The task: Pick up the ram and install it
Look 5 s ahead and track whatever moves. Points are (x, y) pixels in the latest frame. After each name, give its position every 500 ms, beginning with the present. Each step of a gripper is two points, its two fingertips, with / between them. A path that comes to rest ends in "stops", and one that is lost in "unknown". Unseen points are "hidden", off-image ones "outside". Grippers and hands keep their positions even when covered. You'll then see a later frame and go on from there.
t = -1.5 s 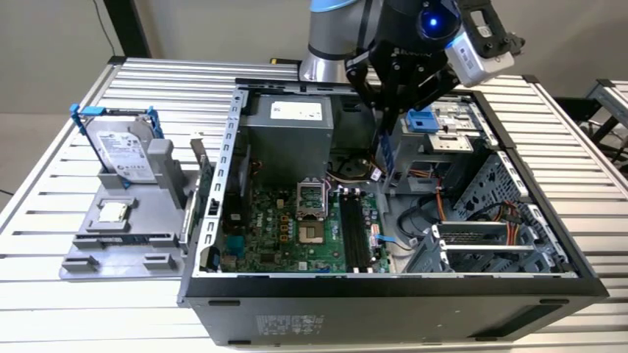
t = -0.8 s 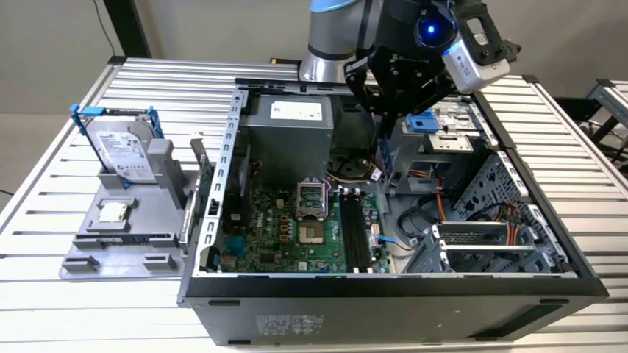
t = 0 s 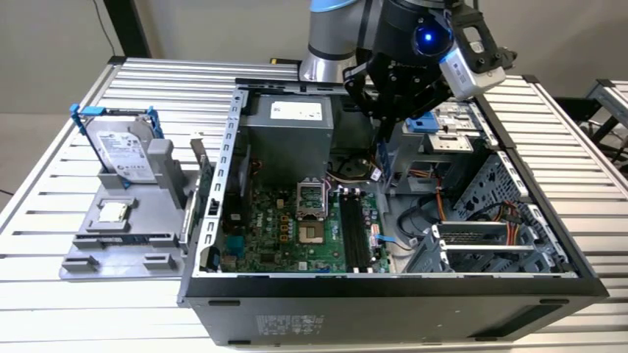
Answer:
blue RAM stick: (383, 160) (382, 161) (382, 162) (382, 163) (382, 164) (381, 166) (381, 167) (380, 168) stops
gripper: (381, 138)/(381, 138) (380, 139)/(380, 139) (380, 140)/(380, 140) (380, 141)/(380, 141) (379, 142)/(379, 142) (379, 144)/(379, 144) (378, 145)/(378, 145) (378, 147)/(378, 147) stops

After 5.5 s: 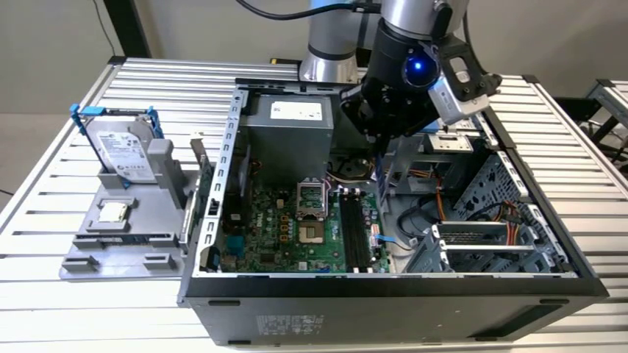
blue RAM stick: (379, 175) (379, 176) (379, 177) (378, 179) (378, 181) (377, 183) (377, 185) (376, 186) stops
gripper: (376, 153)/(376, 153) (376, 154)/(376, 154) (376, 156)/(376, 156) (376, 157)/(376, 157) (375, 159)/(375, 159) (375, 161)/(375, 161) (374, 162)/(374, 162) (374, 164)/(374, 164) stops

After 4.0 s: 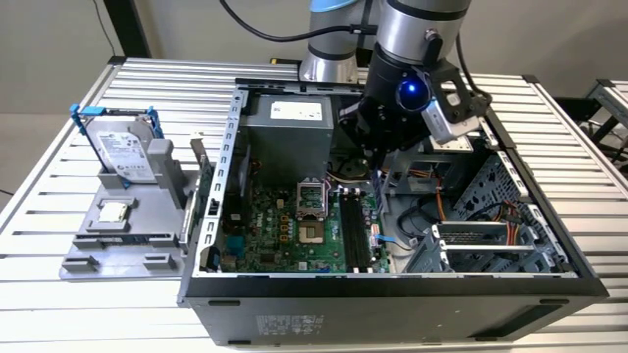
blue RAM stick: (376, 188) (376, 190) (375, 191) (375, 192) (375, 194) (374, 195) (374, 197) (373, 198) (373, 200) (372, 203) (371, 206)
gripper: (373, 165)/(373, 165) (373, 167)/(373, 167) (372, 168)/(372, 168) (372, 170)/(372, 170) (372, 172)/(372, 172) (371, 173)/(371, 173) (371, 175)/(371, 175) (370, 177)/(370, 177) (369, 179)/(369, 179) (369, 182)/(369, 182) (368, 186)/(368, 186)

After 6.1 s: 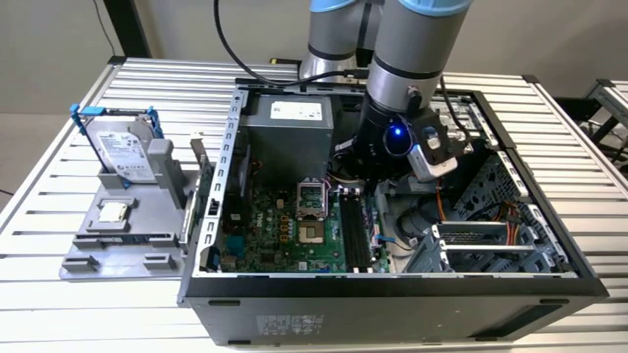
blue RAM stick: (370, 211) (370, 213) (370, 216) (370, 220) (370, 222) (370, 224) (370, 224) stops
gripper: (367, 192)/(367, 192) (367, 195)/(367, 195) (367, 199)/(367, 199) (367, 204)/(367, 204) (368, 207)/(368, 207) (368, 208)/(368, 208) (368, 209)/(368, 209) stops

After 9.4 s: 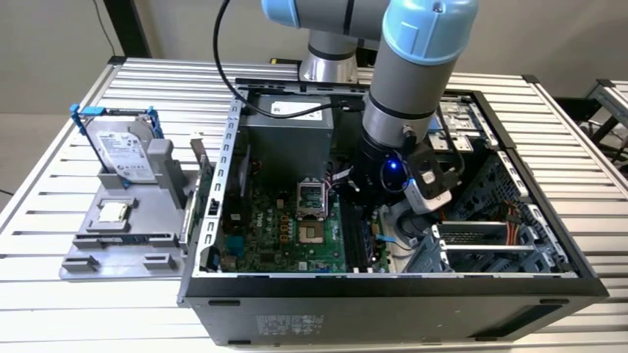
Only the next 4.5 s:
gripper: (364, 216)/(364, 216) (364, 216)/(364, 216) (363, 217)/(363, 217) (363, 218)/(363, 218) (363, 218)/(363, 218) (389, 213)/(338, 213) (391, 209)/(339, 208) (395, 201)/(340, 201) (366, 206)/(366, 206) (366, 206)/(366, 206)

